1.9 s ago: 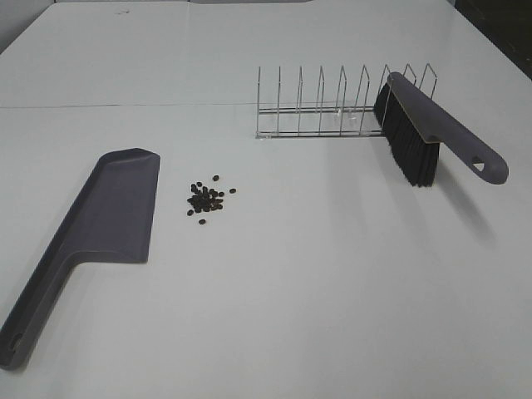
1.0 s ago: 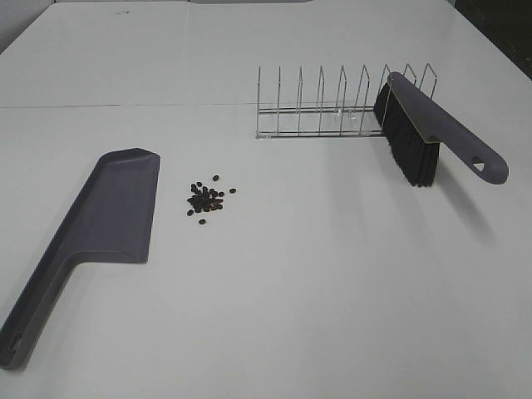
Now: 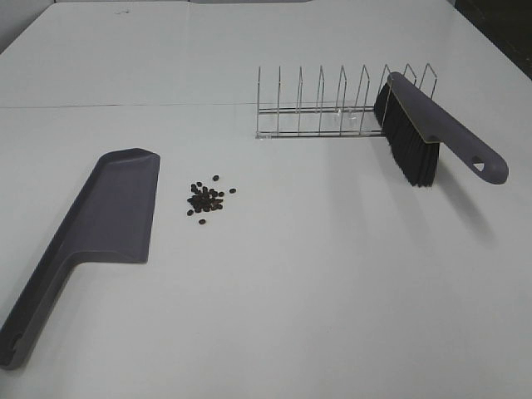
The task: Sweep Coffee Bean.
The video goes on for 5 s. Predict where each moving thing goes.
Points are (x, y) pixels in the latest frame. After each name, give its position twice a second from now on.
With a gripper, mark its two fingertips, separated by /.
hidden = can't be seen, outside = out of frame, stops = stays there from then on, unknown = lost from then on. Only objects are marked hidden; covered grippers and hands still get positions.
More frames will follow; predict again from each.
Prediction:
gray dustpan: (90, 237) (90, 237) (90, 237) (90, 237) (90, 237) (86, 237) (77, 234) (75, 227) (74, 228) stops
left gripper: outside outside (0, 272)/(16, 270) (2, 295)/(61, 293) (13, 294)/(75, 292) (24, 289)/(58, 291) (9, 283)/(43, 288) (3, 268)/(36, 275) (2, 269)/(36, 277) stops
right gripper: outside outside outside outside outside outside outside outside outside (456, 70)/(509, 63) (413, 98)/(457, 92)

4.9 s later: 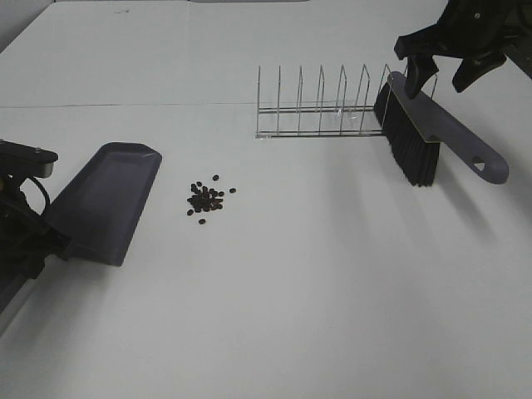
gray dustpan: (73, 230) (71, 234) (67, 233) (62, 220) (105, 229) (112, 232) (112, 234) (113, 236) (113, 236) (110, 228) (99, 219)
gray brush with black bristles: (431, 131) (443, 116) (464, 100) (509, 101) (444, 168) (336, 192) (242, 218) (181, 215) (183, 167) (274, 112) (389, 115)
dark coffee beans: (206, 199) (206, 199) (206, 199) (206, 199) (206, 199) (206, 199) (203, 202) hidden (131, 226) (127, 215) (114, 203)
left gripper: (2, 272)/(35, 278) (1, 276)/(29, 283) (0, 273)/(22, 281) (0, 254)/(16, 261) (29, 260)/(57, 272) (34, 265)/(64, 278) (35, 269)/(65, 281) (36, 271)/(67, 284) (37, 272)/(68, 285) (36, 267)/(68, 277) (31, 262)/(65, 269)
right gripper: (411, 98)/(458, 91) (418, 100)/(455, 93) (436, 94)/(467, 87) (479, 96)/(517, 88) (406, 162)/(438, 154) (301, 184)/(326, 174) (210, 205)/(239, 196) (162, 190)/(193, 196) (165, 145)/(199, 149) (247, 94)/(283, 89) (356, 105)/(393, 94)

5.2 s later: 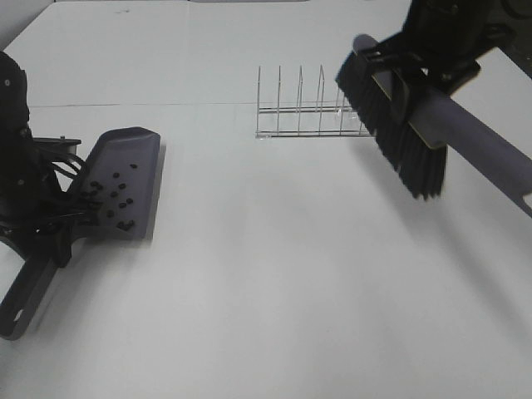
gray dustpan: (93, 216) (100, 211) (114, 210) (113, 213) (114, 214) (116, 212) (119, 209) (122, 206) (127, 182) (131, 189) (133, 201)
gray brush with black bristles: (435, 126) (489, 175) (472, 164) (457, 148) (444, 126) (440, 116) stops
dark coffee beans: (108, 199) (115, 194) (128, 193) (128, 195) (128, 196) (130, 194) (132, 191) (135, 188) (135, 166) (136, 176) (135, 195)
left gripper: (28, 261)/(63, 267) (38, 258)/(73, 263) (54, 259)/(89, 263) (53, 261)/(88, 266) (53, 262)/(88, 266) (56, 260)/(91, 264) (61, 258)/(95, 261) (65, 255)/(99, 258) (74, 237)/(108, 238) (79, 242)/(114, 241) (77, 251)/(123, 247)
right gripper: (401, 121)/(437, 108) (462, 173)/(498, 161) (448, 155)/(478, 147) (434, 140)/(463, 133) (424, 120)/(452, 114) outside outside outside outside outside outside

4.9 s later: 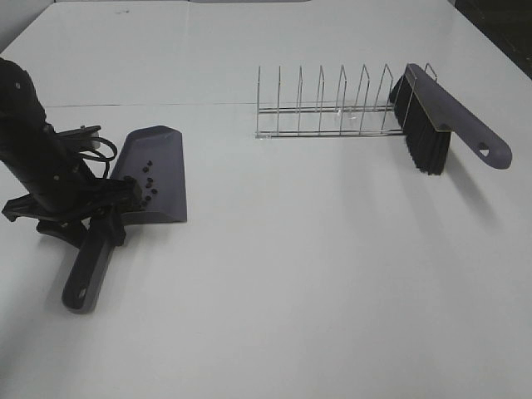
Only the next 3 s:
left gripper: (82, 249)/(121, 245) (61, 254)/(126, 247) (32, 185)/(103, 179) outside outside outside outside

